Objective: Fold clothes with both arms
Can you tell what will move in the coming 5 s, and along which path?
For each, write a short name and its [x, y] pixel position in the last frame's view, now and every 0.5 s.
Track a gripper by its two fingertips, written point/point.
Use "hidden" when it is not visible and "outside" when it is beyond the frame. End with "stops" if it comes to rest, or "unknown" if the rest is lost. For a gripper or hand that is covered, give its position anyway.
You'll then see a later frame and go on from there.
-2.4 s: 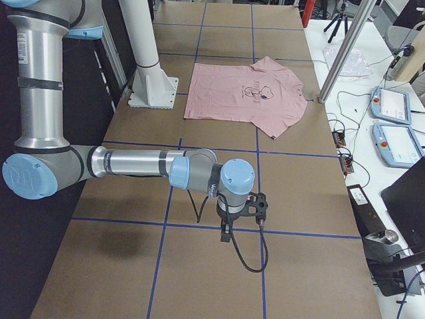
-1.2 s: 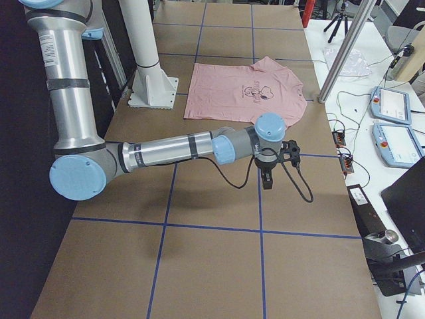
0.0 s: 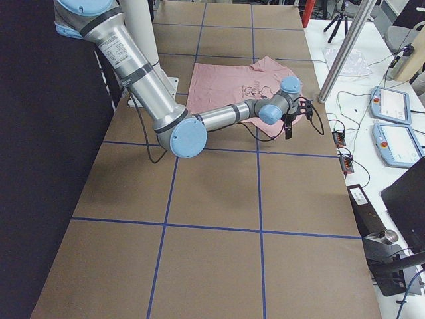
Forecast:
robot's left gripper: outside/[263, 2] [267, 1]/[264, 6] [266, 1]/[264, 6] [266, 2]/[263, 7] [265, 2]/[263, 7] [265, 2]/[263, 7] [265, 2]/[263, 7] [265, 2]/[263, 7] [265, 2]/[263, 7] [265, 11]/[264, 16] [264, 34]/[264, 40]
robot's right gripper: [285, 124]/[287, 138] [274, 130]/[276, 143] [273, 134]/[274, 146] [273, 134]/[274, 143] [274, 135]/[275, 136] [278, 117]/[278, 117] [278, 100]/[278, 101] [278, 97]/[278, 97] [277, 95]/[278, 100] [265, 88]/[266, 98] [253, 96]/[253, 107]

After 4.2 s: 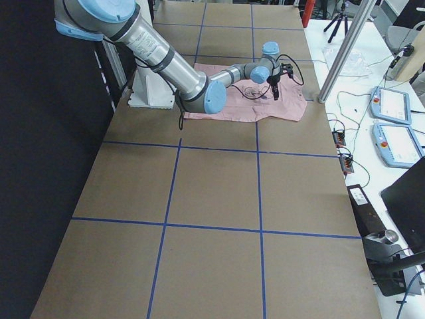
robot's left gripper: [266, 3]/[263, 8] [264, 20]/[264, 26] [265, 43]/[265, 49] [264, 55]/[265, 61] [264, 57]/[265, 63] [265, 59]/[265, 63] [266, 61]/[266, 61] [269, 59]/[269, 59] [272, 74]/[272, 74] [270, 80]/[271, 82] [261, 73]/[264, 78]
robot's right gripper: [273, 92]/[275, 100] [260, 89]/[260, 99] [252, 99]/[252, 111] [253, 103]/[254, 115] [254, 103]/[254, 115] [253, 103]/[254, 115] [253, 103]/[254, 116] [253, 103]/[254, 116] [253, 102]/[254, 114] [252, 101]/[253, 114] [246, 101]/[246, 113]

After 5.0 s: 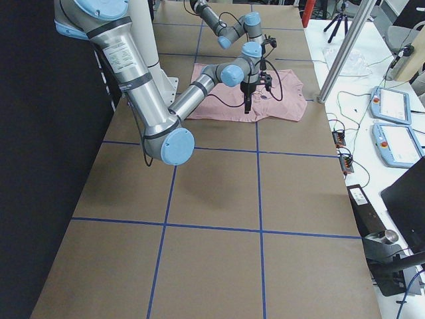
robot's left gripper: [260, 73]/[263, 78] [242, 62]/[243, 68] [228, 51]/[227, 57] [225, 47]/[224, 53] [224, 47]/[224, 53] [225, 48]/[224, 53] [225, 48]/[224, 53] [224, 48]/[224, 53] [220, 48]/[220, 53] [206, 51]/[207, 57] [199, 59]/[202, 66]
robot's right gripper: [245, 101]/[246, 113] [221, 98]/[220, 110] [202, 97]/[199, 109] [189, 102]/[186, 114] [188, 109]/[184, 120] [187, 111]/[184, 122] [187, 114]/[185, 120] [187, 115]/[187, 115] [188, 110]/[188, 110] stops

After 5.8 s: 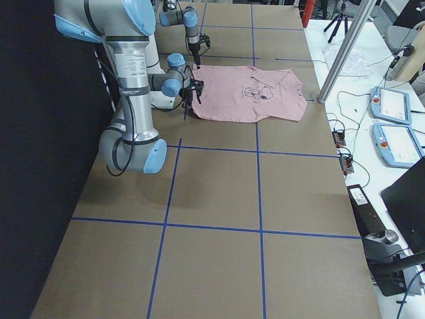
pink t-shirt: [245, 94] [245, 94] [245, 94] [245, 94] [246, 93] [234, 91] [225, 89] [223, 91] [229, 91] [237, 92] [243, 92]
robot's left gripper: [195, 63]/[198, 70] [195, 64]/[197, 71] [195, 66]/[197, 71] [196, 68]/[196, 69] [195, 67]/[195, 67] [188, 58]/[188, 58] [177, 50]/[177, 51] [176, 50]/[176, 50] [192, 48]/[191, 48] [214, 48]/[214, 48] [236, 52]/[236, 52]
robot's right gripper: [191, 110]/[191, 110] [191, 110]/[191, 110] [192, 110]/[192, 110] [192, 110]/[192, 110] [192, 107]/[192, 107] [185, 105]/[185, 105] [168, 103]/[168, 103] [168, 104]/[168, 104] [195, 98]/[195, 99] [231, 98]/[231, 98] [255, 100]/[255, 101]

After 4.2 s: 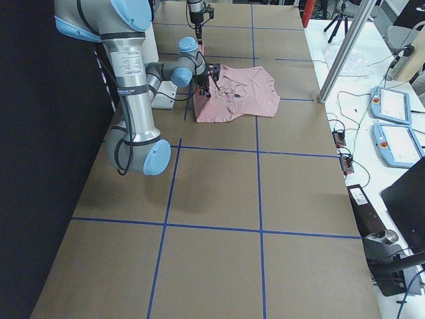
pink t-shirt: [232, 92] [240, 92] [244, 92] [246, 92] stops
robot's left gripper: [200, 46]/[200, 46] [224, 50]/[224, 50] [243, 55]/[243, 56] [250, 62]/[250, 63] [253, 63]/[253, 63] [257, 61]/[257, 61] [258, 61]/[258, 61] [257, 57]/[259, 63] [254, 54]/[257, 61] [251, 50]/[255, 56] [251, 50]/[254, 55]
robot's right gripper: [209, 96]/[209, 97] [243, 98]/[243, 98] [260, 105]/[260, 105] [267, 109]/[267, 109] [273, 108]/[273, 108] [275, 108]/[275, 108] [274, 106]/[275, 108] [272, 100]/[275, 110] [255, 101]/[257, 112] [240, 105]/[239, 116] [235, 107]/[234, 118]

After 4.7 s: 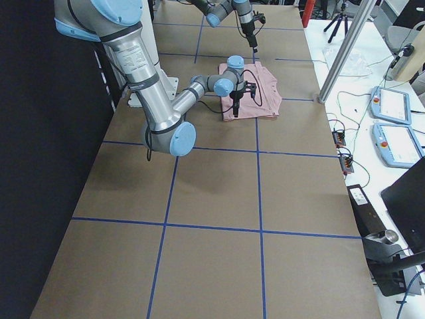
pink t-shirt: [249, 92] [249, 92] [249, 92] [249, 92] [248, 92] [239, 96] [230, 101] [221, 104] [212, 107] stops
robot's left gripper: [251, 50]/[255, 55] [251, 49]/[254, 55] [251, 49]/[254, 55] [251, 49]/[254, 55] [251, 50]/[254, 55] [250, 50]/[254, 55] [250, 49]/[254, 54] [249, 50]/[252, 55] [230, 57]/[235, 62] [209, 69]/[215, 76] [207, 72]/[213, 79]
robot's right gripper: [237, 106]/[236, 117] [234, 109]/[233, 120] [232, 113]/[231, 120] [230, 117]/[230, 119] [228, 117]/[228, 117] [213, 118]/[213, 118] [183, 120]/[183, 120] [167, 114]/[166, 117] [189, 98]/[186, 109] [203, 93]/[199, 105] [206, 91]/[202, 104]

